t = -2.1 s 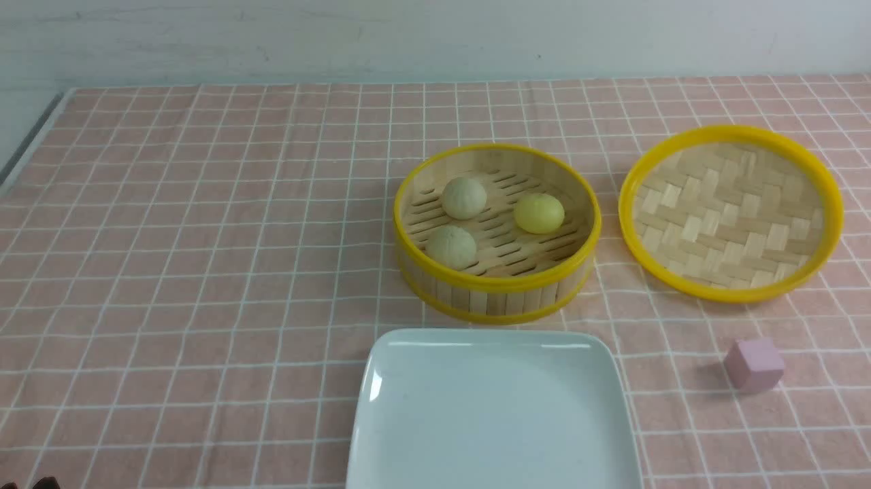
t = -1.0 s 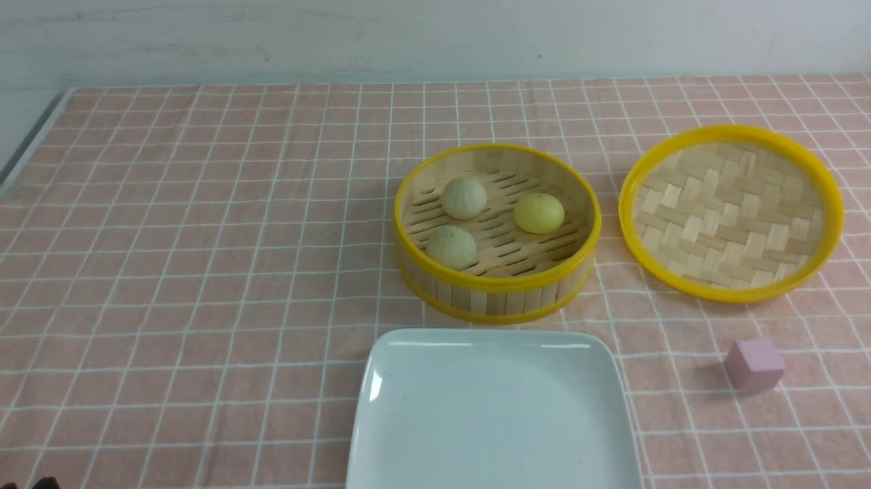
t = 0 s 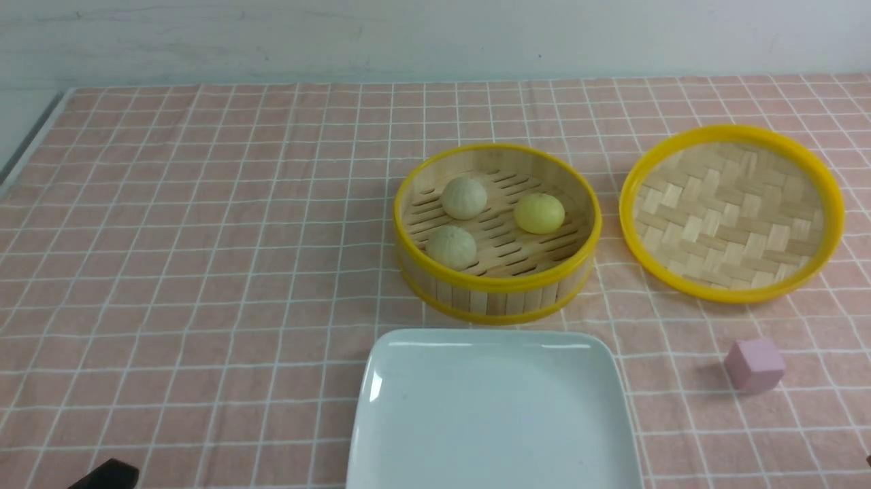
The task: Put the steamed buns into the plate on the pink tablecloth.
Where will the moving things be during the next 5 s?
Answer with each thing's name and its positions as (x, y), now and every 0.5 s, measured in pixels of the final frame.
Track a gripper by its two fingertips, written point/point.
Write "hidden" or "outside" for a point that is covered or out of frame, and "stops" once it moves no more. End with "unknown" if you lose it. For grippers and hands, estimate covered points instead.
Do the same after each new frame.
yellow steamed bun: (539, 213) (539, 213) (539, 213) (539, 213) (557, 189) (568, 293) (573, 402) stops
white steamed bun: (450, 249) (450, 249) (450, 249) (450, 249) (450, 249) (450, 249) (450, 249) (450, 249) (450, 248) (450, 283) (452, 372)
robot's left gripper: outside/(116, 473) (35, 410)/(34, 403) (148, 452)/(148, 452) (163, 462)/(166, 461) (161, 459)/(166, 456) (154, 438)/(162, 433) (158, 375)/(168, 368) (389, 265)/(390, 264) (442, 221)/(476, 223) (447, 180)/(449, 181) (455, 376)/(470, 378)
robot's right gripper: outside outside (758, 378)/(762, 378) (541, 212)/(571, 203) (542, 195)/(544, 194) (567, 365)/(575, 361) (587, 341)/(629, 314) (867, 439)/(867, 439) (857, 437)/(858, 436) (850, 430)/(852, 429) (849, 431)/(853, 429)

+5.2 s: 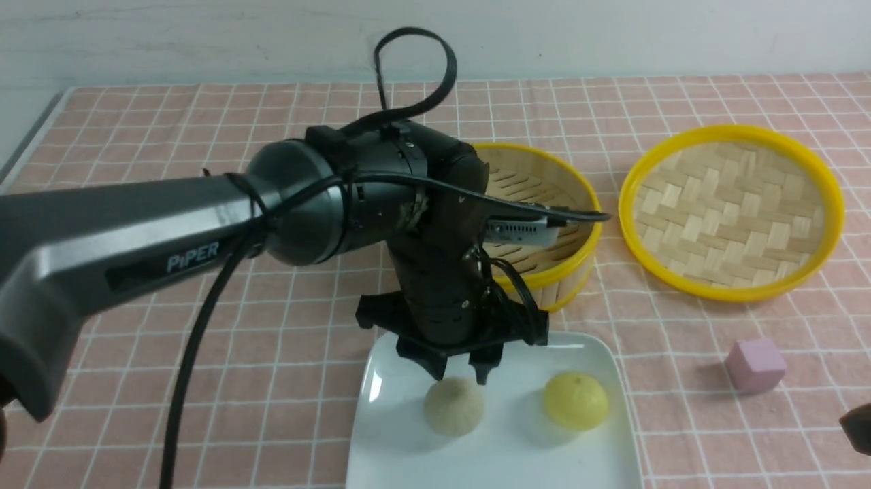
white steamed bun: hidden (464, 197) (464, 199) (438, 124) (443, 352) (446, 488) stops
robot's left gripper: (447, 369)/(486, 374) (453, 174)/(455, 174) (449, 177)/(483, 179) (440, 104)/(444, 105) (431, 442)/(435, 443) (441, 475)/(476, 481) (430, 424)/(491, 438) (437, 427)/(480, 437) (448, 426)/(451, 427) (432, 359)/(434, 359) (315, 381)/(318, 382)
robot's right gripper: (851, 430)/(855, 427) (858, 419)/(866, 415) (857, 420)/(867, 413) (856, 419)/(868, 411) (854, 414)/(870, 404) outside outside (857, 390)/(858, 389) outside outside outside

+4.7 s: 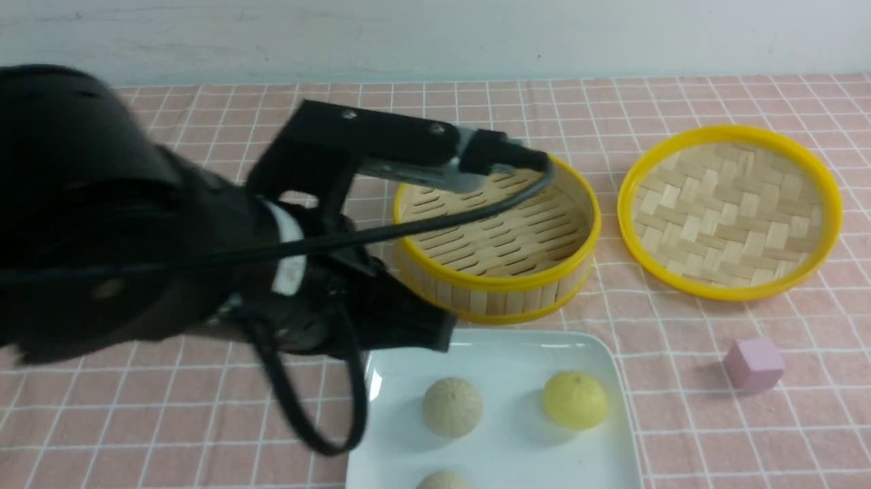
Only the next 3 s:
robot's left gripper: (379, 313)/(381, 314) (305, 372)/(308, 373) (283, 400)/(287, 402) (90, 412)/(98, 413) outside outside outside

